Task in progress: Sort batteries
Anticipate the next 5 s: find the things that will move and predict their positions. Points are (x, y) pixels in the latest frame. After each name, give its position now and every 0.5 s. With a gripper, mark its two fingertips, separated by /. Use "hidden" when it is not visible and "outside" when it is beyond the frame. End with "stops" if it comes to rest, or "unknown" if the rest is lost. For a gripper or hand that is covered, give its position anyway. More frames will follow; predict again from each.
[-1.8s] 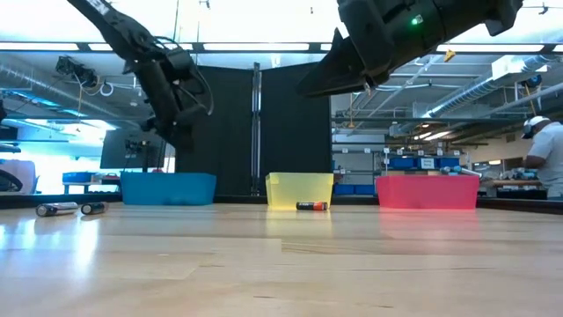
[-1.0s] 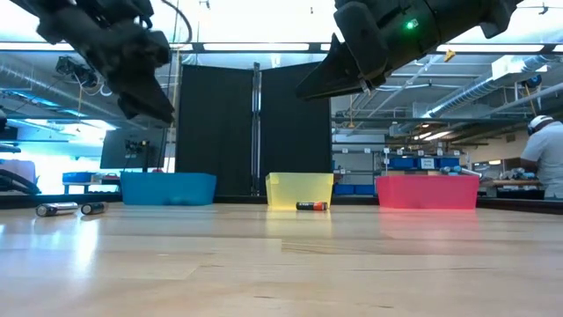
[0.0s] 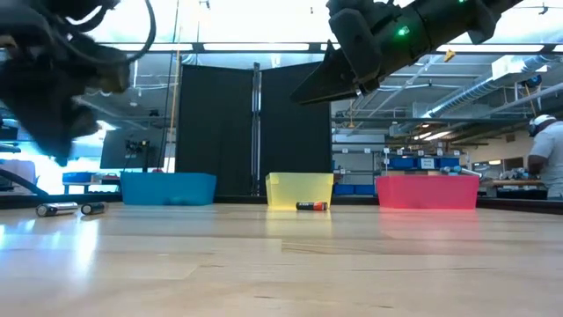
silver battery: (57, 210) (57, 210) (58, 210) (59, 210) (65, 209) (95, 159) (159, 135) (177, 163) (189, 168) hidden hidden
robot's left gripper: (63, 164)/(51, 153) (31, 183)/(36, 179) (24, 201)/(31, 200) (39, 213)/(47, 212) (44, 218)/(46, 219) (68, 166)/(69, 167) (159, 130)/(160, 130) (164, 174)/(166, 174) (187, 161)/(189, 161) (185, 187)/(186, 188) (184, 188)/(190, 189)

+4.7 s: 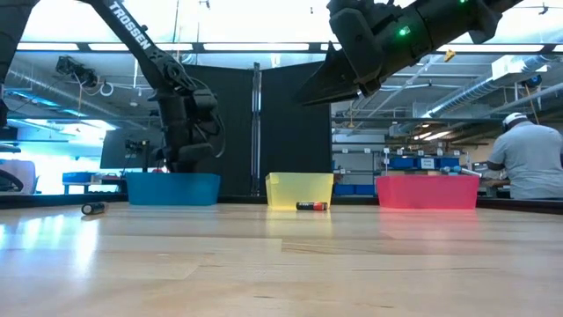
robot's left gripper: (185, 188)/(188, 189) (184, 183)/(190, 184) (208, 115)/(212, 114) (204, 76)/(204, 72) (203, 77)/(203, 73) (203, 78)/(203, 75) (201, 84)/(201, 81) (201, 83)/(201, 81) (201, 84)/(201, 81) stops
robot's right gripper: (296, 101)/(301, 103) (297, 97)/(301, 100) (361, 93)/(363, 96) outside outside outside outside (510, 167)/(506, 168) (405, 159)/(408, 159) (417, 187)/(421, 186) (413, 190)/(422, 189)

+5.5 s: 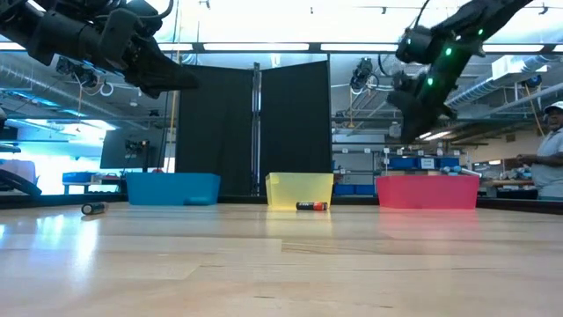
black and red battery: (311, 206) (311, 206) (311, 206) (311, 206) (308, 206) (302, 206) (302, 206) (295, 207) (287, 207) (291, 207) (299, 206)
silver battery: hidden hidden hidden hidden (317, 206) (317, 207) (315, 202) (292, 161) (266, 71) (261, 40) (261, 37)
robot's left gripper: (199, 84)/(198, 81) (199, 84)/(198, 81) (199, 84)/(198, 81) (199, 85)/(198, 81) (197, 90)/(196, 86) (197, 90)/(196, 86) (197, 91)/(195, 88) (197, 85)/(196, 80) (218, 51)/(215, 41) (260, 42)/(255, 25) (269, 28)/(265, 16)
robot's right gripper: (401, 143)/(407, 144) (354, 143)/(355, 145) (334, 180)/(340, 183) (317, 197)/(324, 198) (318, 202)/(325, 202) (317, 207)/(323, 206) (315, 210)/(318, 209) (306, 175)/(309, 175) (270, 69)/(272, 73) (268, 45)/(270, 48) (268, 42)/(270, 46)

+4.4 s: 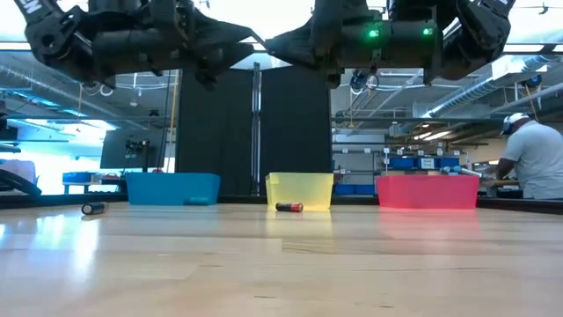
black and red battery: (289, 207) (297, 207) (305, 206) (312, 206) stops
silver battery: (260, 41) (261, 37) (262, 34) (261, 17) (230, 65) (199, 130) hidden hidden hidden hidden hidden
robot's left gripper: (254, 47)/(250, 32) (269, 32)/(264, 16) (268, 21)/(267, 16) (264, 1)/outside (237, 59)/(238, 57) (206, 129)/(208, 128) (191, 184)/(193, 184) (187, 194)/(189, 194) (187, 194)/(188, 194) (188, 196)/(190, 196) (194, 168)/(199, 169)
robot's right gripper: (268, 45)/(270, 49) (268, 42)/(270, 46) (267, 41)/(269, 46) (266, 52)/(278, 65) (277, 99)/(283, 101) (282, 113)/(284, 113) (284, 120)/(285, 120) stops

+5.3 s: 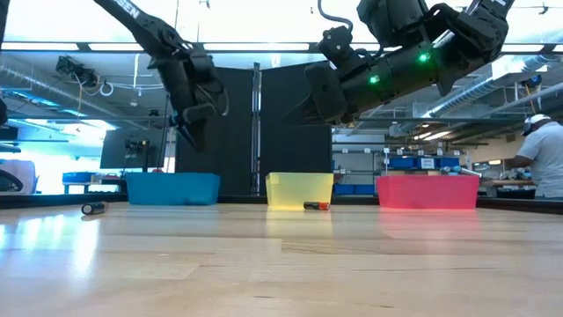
black and copper battery: (94, 208) (94, 208) (94, 208) (94, 208) (94, 208) (93, 208) (92, 208) (126, 203) (241, 118) (274, 52) (290, 24)
robot's left gripper: (198, 150)/(202, 150) (189, 145)/(193, 143) (159, 161)/(166, 160) (122, 179)/(129, 178) (97, 183)/(105, 181) (92, 200)/(101, 202) (86, 215)/(93, 219) (129, 205)/(130, 206) (257, 124)/(258, 121) (277, 41)/(277, 38) (292, 20)/(292, 16)
robot's right gripper: (284, 122)/(286, 122) (284, 122)/(286, 122) (285, 122)/(286, 122) (282, 121)/(287, 122) (284, 123)/(285, 123) (284, 130)/(289, 131) (284, 130)/(288, 131) (289, 122)/(291, 122) (312, 129)/(312, 129) (295, 63)/(296, 69) (295, 29)/(295, 41)

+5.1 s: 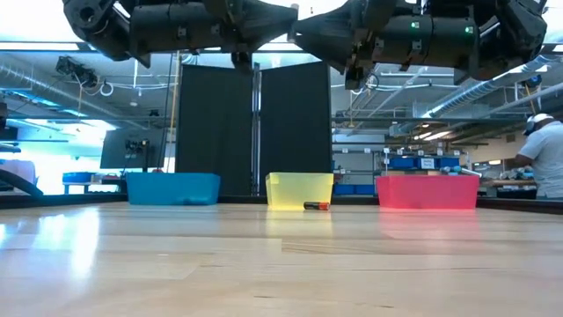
black and copper battery: (293, 23) (301, 24) (303, 24) (316, 55) (380, 117) (415, 162) hidden hidden hidden hidden hidden
robot's left gripper: (296, 20)/(296, 15) (307, 21)/(307, 17) (306, 28)/(306, 18) (269, 9)/outside (238, 33)/(235, 24) (233, 42)/(229, 33) stops
robot's right gripper: (295, 28)/(296, 41) (295, 31)/(295, 39) (296, 34)/(296, 39) (300, 48)/(302, 52) (377, 126)/(381, 126) (415, 169)/(419, 168) (424, 186)/(428, 185) (430, 194)/(435, 193) (427, 200)/(434, 199) (424, 192)/(432, 190) (385, 143)/(385, 143)

